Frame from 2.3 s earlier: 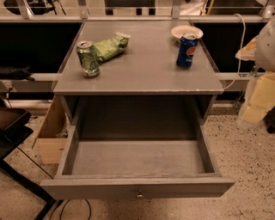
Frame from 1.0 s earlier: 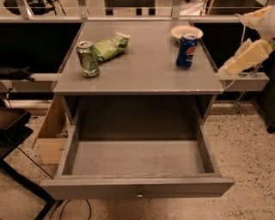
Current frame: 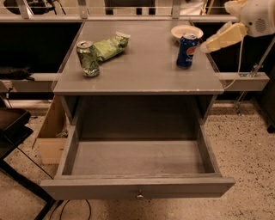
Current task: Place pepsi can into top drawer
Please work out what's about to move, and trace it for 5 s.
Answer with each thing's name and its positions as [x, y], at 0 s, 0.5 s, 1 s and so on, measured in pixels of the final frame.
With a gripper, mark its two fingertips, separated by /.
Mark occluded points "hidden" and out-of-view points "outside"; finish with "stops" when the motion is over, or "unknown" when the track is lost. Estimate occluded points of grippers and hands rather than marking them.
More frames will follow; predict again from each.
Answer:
blue Pepsi can: [187, 51] [187, 51] [187, 51] [187, 51] [187, 51] [185, 51] [188, 42] [194, 26] [204, 18] [201, 59] [197, 76]
robot gripper: [202, 48]/[225, 5] [188, 45]/[211, 8] [181, 44]/[204, 13] [177, 47]/[197, 22] [173, 51]/[189, 32] [173, 48]/[184, 36] [176, 39]/[185, 28] [181, 23]/[191, 11] [190, 15]/[200, 1] [187, 56]/[197, 42] [184, 73]/[194, 59]

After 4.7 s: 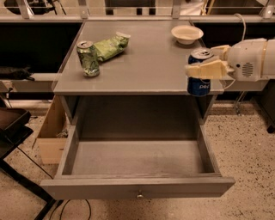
blue Pepsi can: [200, 72] [196, 78] [188, 97] [178, 119] [169, 130] [162, 139] [160, 143] [160, 143] [162, 144] stops
robot gripper: [186, 70]/[196, 55] [183, 75]/[193, 60] [175, 95]/[184, 81] [165, 117]/[173, 104] [157, 130]/[165, 116] [151, 140]/[160, 126] [150, 144]/[158, 129] [149, 146]/[159, 128] [149, 151]/[163, 124] [148, 156]/[167, 121] [153, 151]/[172, 112]

